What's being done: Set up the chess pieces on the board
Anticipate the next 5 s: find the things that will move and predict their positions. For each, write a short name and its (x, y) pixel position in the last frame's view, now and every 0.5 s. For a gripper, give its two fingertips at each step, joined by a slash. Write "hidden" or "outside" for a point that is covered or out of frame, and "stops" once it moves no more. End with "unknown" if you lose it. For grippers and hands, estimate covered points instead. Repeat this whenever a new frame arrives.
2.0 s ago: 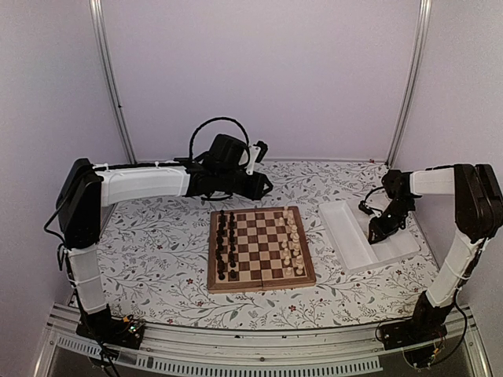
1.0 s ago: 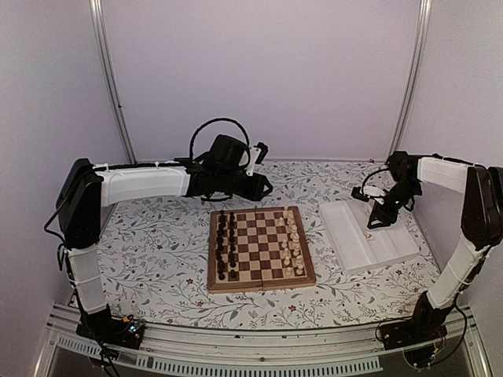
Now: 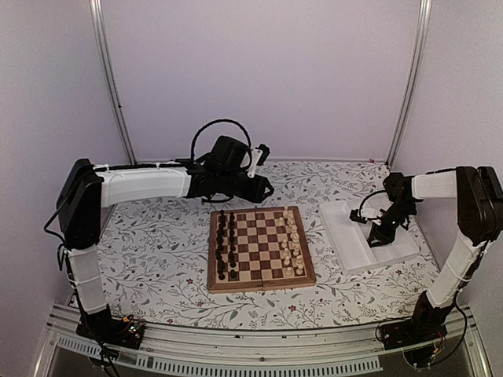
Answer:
white chess pawn: hidden (367, 238) (371, 227) (362, 224) (354, 224) (353, 223) (348, 222) hidden hidden (280, 214) hidden
white chess pawn: hidden hidden (371, 230) (362, 228) (353, 229) (350, 237) (346, 245) stops
robot's left gripper: (264, 189)/(273, 192) (268, 190)/(277, 193) (296, 186)/(306, 189) (335, 204)/(343, 205) (349, 216)/(355, 217) (351, 220)/(353, 220) (347, 218)/(348, 218) (287, 182)/(289, 183) (276, 205)/(278, 206) (278, 205)/(280, 206) (279, 211)/(281, 212)
robot's right gripper: (369, 246)/(371, 239) (368, 243)/(369, 240) (374, 233)/(375, 230) (365, 226)/(366, 223) (356, 228)/(357, 225) (358, 230)/(361, 219) (357, 235)/(360, 223) (359, 227)/(365, 215) stops

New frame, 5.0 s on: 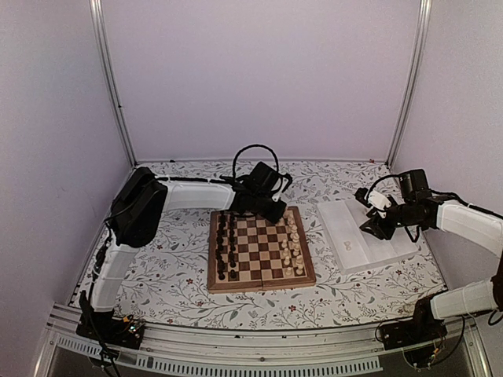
white chess pawn: (348, 245) (345, 246) (346, 246) (347, 245) (346, 246) hidden hidden hidden (341, 228) (332, 221) (331, 221)
robot's left gripper: (279, 211)/(281, 212) (276, 211)/(283, 214) (265, 179)/(275, 183) (257, 192)/(267, 197) (255, 192)/(265, 197) (256, 194)/(266, 199) (258, 199)/(268, 204) (259, 199)/(269, 204) (277, 196)/(286, 199) (318, 207)/(325, 210) (330, 219)/(334, 221)
robot's right gripper: (361, 228)/(368, 216) (361, 229)/(367, 217) (358, 229)/(362, 220) (352, 238)/(352, 229) (349, 248)/(347, 238) (345, 249)/(342, 239) (343, 249)/(341, 241) (344, 248)/(344, 244) (341, 226)/(342, 223) (333, 223)/(333, 220) (333, 224)/(333, 221)

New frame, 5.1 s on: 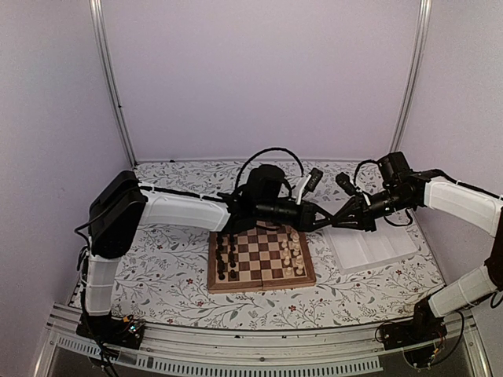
white chess pawn: (331, 221) (332, 221) hidden hidden hidden hidden hidden hidden hidden (282, 229) (282, 229)
robot's left gripper: (331, 219)/(334, 221) (330, 218)/(331, 219) (292, 204)/(294, 205) (278, 226)/(279, 227) (282, 228)/(284, 230) (277, 225)/(280, 227) (279, 225)/(282, 227) (277, 225)/(284, 230) (267, 200)/(278, 206) (260, 197)/(270, 205) (257, 204)/(267, 211)
robot's right gripper: (332, 224)/(333, 221) (334, 227)/(334, 218) (349, 220)/(353, 208) (352, 220)/(357, 208) (352, 220)/(357, 208) (351, 221)/(357, 209) (351, 221)/(356, 210) (351, 222)/(356, 210) (360, 207)/(367, 199) (362, 209)/(368, 205) (360, 212)/(366, 209)

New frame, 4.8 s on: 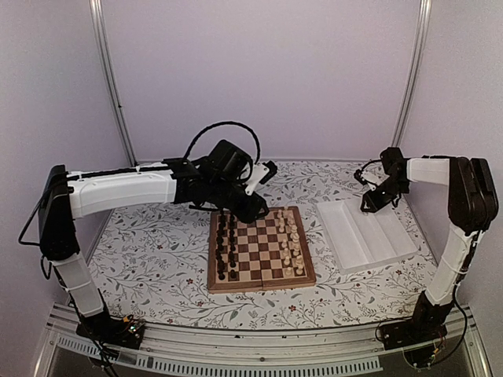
robot's left gripper: (257, 205)/(267, 212) (257, 203)/(267, 211) (257, 203)/(267, 211) (257, 204)/(267, 212) (258, 207)/(268, 215) (258, 210)/(268, 218) (259, 211)/(268, 220) (258, 214)/(268, 223) stops
robot's right gripper: (362, 209)/(368, 206) (359, 214)/(366, 209) (357, 215)/(364, 211) (354, 211)/(361, 208) (357, 216)/(365, 211) (350, 213)/(357, 207) (353, 216)/(361, 211) (352, 217)/(357, 214) (351, 215)/(355, 212) (352, 216)/(357, 213) (356, 217)/(360, 215)

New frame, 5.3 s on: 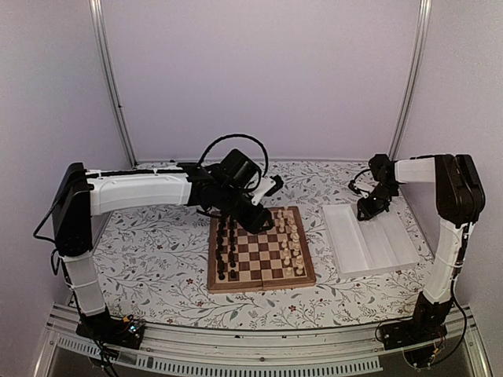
white chess pawn: hidden hidden (368, 203) (360, 188) (358, 185) hidden hidden (335, 194) (327, 200) (322, 204) (322, 205)
robot's left gripper: (261, 218)/(271, 227) (262, 220)/(273, 229) (281, 201)/(293, 210) (340, 190)/(353, 200) (355, 183)/(367, 190) (360, 190)/(364, 193) (352, 205)/(354, 206) (341, 209)/(343, 211) (322, 223)/(324, 225) stops
robot's right gripper: (360, 219)/(365, 216) (365, 219)/(368, 218) (360, 196)/(362, 196) (358, 177)/(358, 178) (354, 179)/(354, 179) (350, 181)/(349, 181) (350, 183)/(349, 182) (363, 188)/(364, 174) (341, 210)/(337, 194) (330, 214)/(326, 200) (325, 213)/(322, 205)

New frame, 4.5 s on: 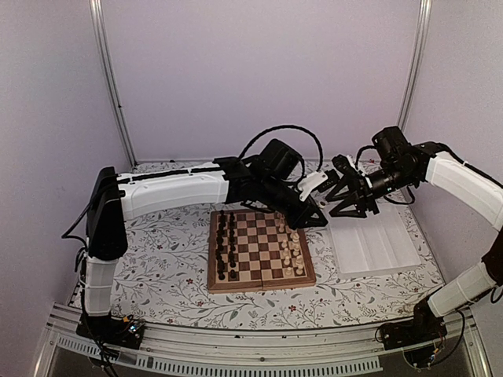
white chess pawn: (322, 204) (322, 205) (322, 203) (330, 184) (334, 174) (336, 168) (336, 168) (337, 168) (301, 168) (266, 218) (264, 231)
robot's left gripper: (323, 221)/(325, 223) (324, 221)/(325, 223) (324, 222)/(325, 224) (298, 206)/(306, 218) (316, 169)/(329, 183) (324, 162)/(335, 173) (329, 167)/(338, 175) (335, 172)/(337, 174) (302, 162)/(304, 163) (262, 218)/(264, 218) (263, 233)/(265, 233)
robot's right gripper: (331, 214)/(327, 200) (325, 214)/(322, 205) (322, 210)/(321, 207) (336, 180)/(334, 178) (338, 173)/(336, 173) (339, 171)/(336, 171) (339, 171)/(337, 170) (339, 170)/(336, 170) (355, 168)/(360, 159) (362, 185)/(379, 172) (361, 189)/(378, 174)

